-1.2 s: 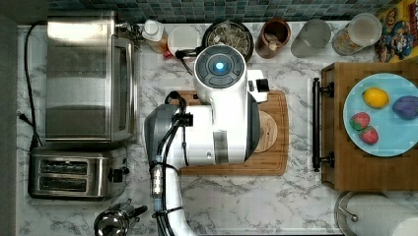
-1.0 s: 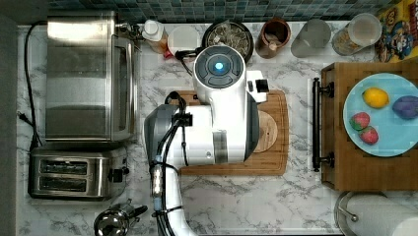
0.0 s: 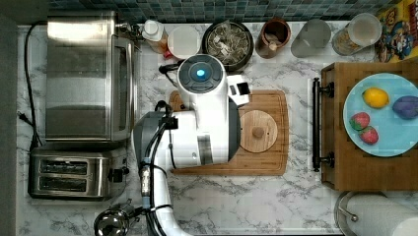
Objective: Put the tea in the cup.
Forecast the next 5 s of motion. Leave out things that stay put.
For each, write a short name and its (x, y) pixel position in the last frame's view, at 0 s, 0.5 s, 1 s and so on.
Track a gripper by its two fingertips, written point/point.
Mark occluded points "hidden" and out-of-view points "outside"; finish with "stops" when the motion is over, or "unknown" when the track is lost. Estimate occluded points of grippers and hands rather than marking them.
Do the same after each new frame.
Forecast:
white robot arm's black gripper: (216, 109)/(216, 113) (203, 118)/(205, 122) (200, 122)/(201, 126) (201, 123)/(203, 127) stops

